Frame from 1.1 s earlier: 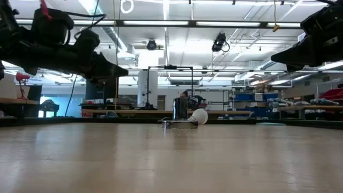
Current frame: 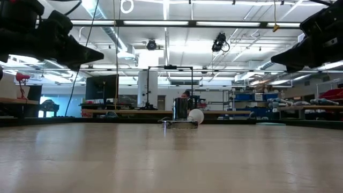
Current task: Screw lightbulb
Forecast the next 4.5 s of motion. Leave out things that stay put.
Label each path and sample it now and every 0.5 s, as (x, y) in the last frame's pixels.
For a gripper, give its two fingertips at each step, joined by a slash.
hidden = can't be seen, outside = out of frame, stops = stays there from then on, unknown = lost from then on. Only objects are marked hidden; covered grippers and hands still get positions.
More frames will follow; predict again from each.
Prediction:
white lightbulb: (195, 117) (190, 117) (187, 117) (190, 117) (194, 117) (195, 117) (193, 117) (191, 117) (189, 117) (188, 117)
robot's left gripper: (104, 56)/(104, 56) (92, 55)/(92, 55) (93, 53)/(93, 53) (94, 53)/(94, 53) (94, 51)/(94, 51) stops

